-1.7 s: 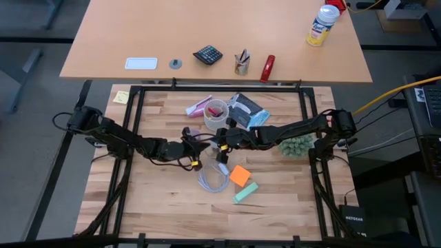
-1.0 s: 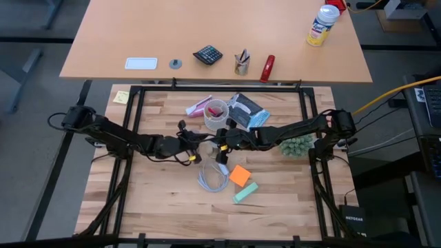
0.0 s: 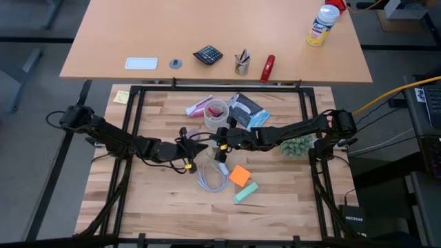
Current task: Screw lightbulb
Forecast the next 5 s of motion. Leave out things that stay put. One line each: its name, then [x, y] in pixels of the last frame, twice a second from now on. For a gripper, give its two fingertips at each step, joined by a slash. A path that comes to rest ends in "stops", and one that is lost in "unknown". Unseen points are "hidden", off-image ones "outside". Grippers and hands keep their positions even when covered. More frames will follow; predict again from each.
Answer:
robot's left gripper: [208, 146]/[208, 146] [210, 150]/[210, 150] [211, 146]/[211, 146] [211, 143]/[211, 143] [210, 140]/[210, 140] [208, 135]/[208, 135] [208, 133]/[208, 133] [205, 141]/[205, 141] [209, 150]/[209, 150] [208, 143]/[208, 143] [206, 138]/[206, 138]
robot's right gripper: [210, 137]/[210, 137] [224, 129]/[224, 129] [221, 132]/[222, 132] [220, 134]/[220, 134] [220, 138]/[220, 138] [217, 147]/[218, 146] [218, 147]/[218, 147] [221, 138]/[221, 138] [220, 133]/[220, 133] [218, 138]/[218, 138] [216, 148]/[216, 148]

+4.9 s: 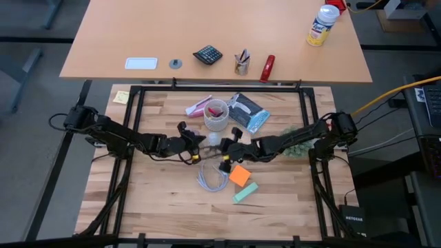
robot's left gripper: [206, 138]/[206, 138] [204, 134]/[204, 134] [206, 150]/[206, 150] [209, 144]/[209, 144] [207, 141]/[207, 141] [207, 146]/[207, 146] [207, 144]/[207, 144] [206, 141]/[206, 141] [203, 141]/[203, 141] [202, 140]/[202, 140] [203, 147]/[203, 147]
robot's right gripper: [216, 145]/[216, 145] [218, 144]/[218, 144] [221, 130]/[221, 130] [217, 138]/[217, 138] [215, 145]/[215, 145] [218, 134]/[218, 133] [213, 126]/[213, 126] [212, 132]/[212, 132] [211, 139]/[211, 139] [211, 148]/[211, 148] [215, 131]/[215, 130]

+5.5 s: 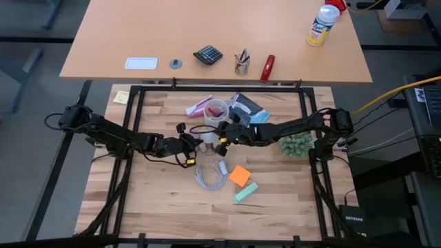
robot's left gripper: [203, 140]/[203, 140] [202, 137]/[202, 137] [200, 134]/[200, 134] [199, 139]/[199, 139] [201, 146]/[201, 146] [203, 144]/[203, 144] [203, 143]/[203, 143] [202, 143]/[202, 143] [197, 139]/[197, 139] [196, 135]/[196, 135] [198, 148]/[198, 148]
robot's right gripper: [213, 134]/[213, 134] [213, 139]/[213, 138] [213, 145]/[213, 145] [210, 136]/[210, 136] [213, 127]/[213, 126] [211, 132]/[211, 132] [208, 137]/[208, 137] [208, 140]/[208, 140] [208, 146]/[208, 146] [208, 152]/[208, 152] [213, 130]/[213, 130]

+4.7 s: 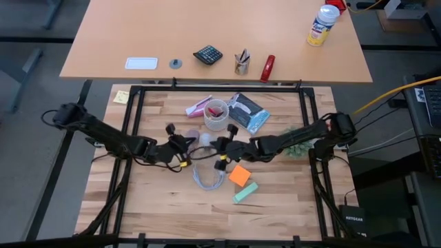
coiled white power cord: [209, 175] [209, 175] [208, 175] [197, 175] [186, 175] [186, 175] [185, 173] [184, 168] [183, 163] stops
robot's left gripper: [196, 137]/[196, 137] [198, 148]/[198, 148] [199, 141]/[199, 141] [199, 137]/[199, 137] [198, 134]/[198, 134] [195, 149]/[195, 149] [198, 149]/[198, 149] [196, 141]/[196, 141] [195, 136]/[195, 136] [192, 131]/[192, 131] [196, 138]/[196, 138]
robot's right gripper: [210, 144]/[210, 144] [211, 132]/[211, 132] [210, 139]/[210, 139] [208, 149]/[208, 149] [210, 145]/[210, 145] [209, 139]/[209, 138] [207, 142]/[207, 142] [206, 151]/[206, 150] [207, 153]/[207, 153] [205, 157]/[206, 156] [205, 153]/[205, 153]

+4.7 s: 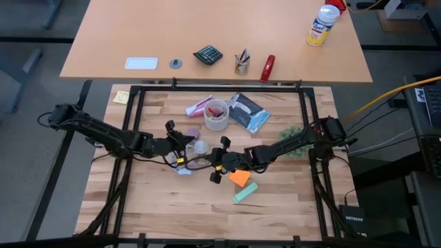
robot's left gripper: [195, 137]/[195, 137] [196, 140]/[196, 140] [196, 144]/[196, 144] [196, 149]/[196, 149] [192, 136]/[192, 136] [196, 138]/[196, 138] [196, 142]/[196, 142] [198, 148]/[198, 148] [195, 130]/[195, 130] [194, 133]/[194, 133] [193, 137]/[193, 137]
robot's right gripper: [203, 157]/[203, 157] [205, 150]/[205, 150] [206, 147]/[206, 147] [209, 142]/[209, 141] [205, 149]/[205, 149] [205, 147]/[205, 147] [206, 141]/[206, 141] [207, 136]/[208, 136] [205, 148]/[205, 147] [204, 144]/[204, 144] [203, 139]/[203, 139]

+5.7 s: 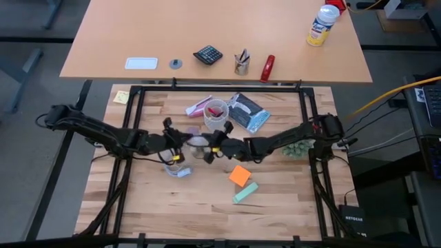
robot's left gripper: [193, 136]/[194, 136] [192, 130]/[192, 130] [194, 136]/[194, 136] [194, 145]/[194, 145] [192, 142]/[192, 142] [190, 131]/[190, 131] [194, 136]/[194, 136] [196, 145]/[196, 145] [196, 145]/[196, 146] [191, 128]/[191, 128] [194, 133]/[194, 133]
robot's right gripper: [203, 133]/[203, 133] [202, 146]/[202, 146] [202, 140]/[202, 140] [206, 134]/[207, 134] [206, 136]/[206, 136] [202, 149]/[202, 149] [202, 143]/[202, 143] [207, 136]/[207, 136] [206, 138]/[206, 138] [202, 146]/[202, 146] [202, 142]/[202, 142]

